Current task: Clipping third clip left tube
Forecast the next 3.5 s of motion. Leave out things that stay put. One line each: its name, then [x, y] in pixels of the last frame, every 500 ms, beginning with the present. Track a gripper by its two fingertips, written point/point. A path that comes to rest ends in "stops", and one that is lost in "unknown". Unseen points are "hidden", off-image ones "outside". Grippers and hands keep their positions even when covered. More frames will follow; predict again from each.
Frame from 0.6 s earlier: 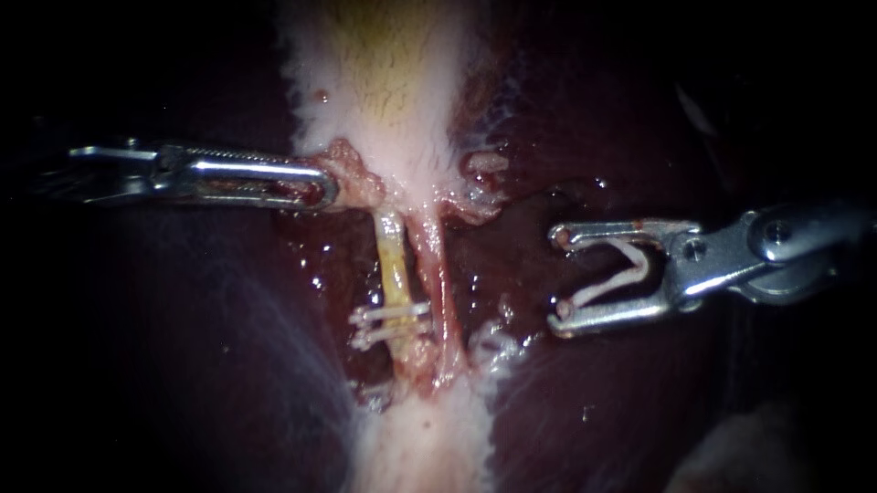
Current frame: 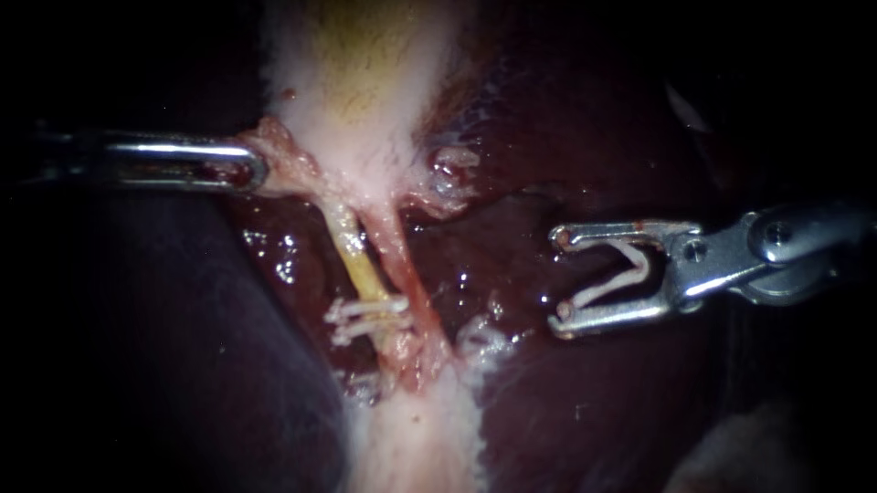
white surgical clip: [606, 271] [517, 264] [437, 259] [396, 260] [385, 250] [348, 248] [338, 244] [338, 237]
right gripper: [552, 237]/[551, 325] [469, 230]/[458, 313] [394, 227]/[374, 305] [357, 232]/[338, 304] [351, 223]/[332, 288] [316, 222]/[294, 288] [295, 224]/[279, 281] [290, 225]/[281, 267]

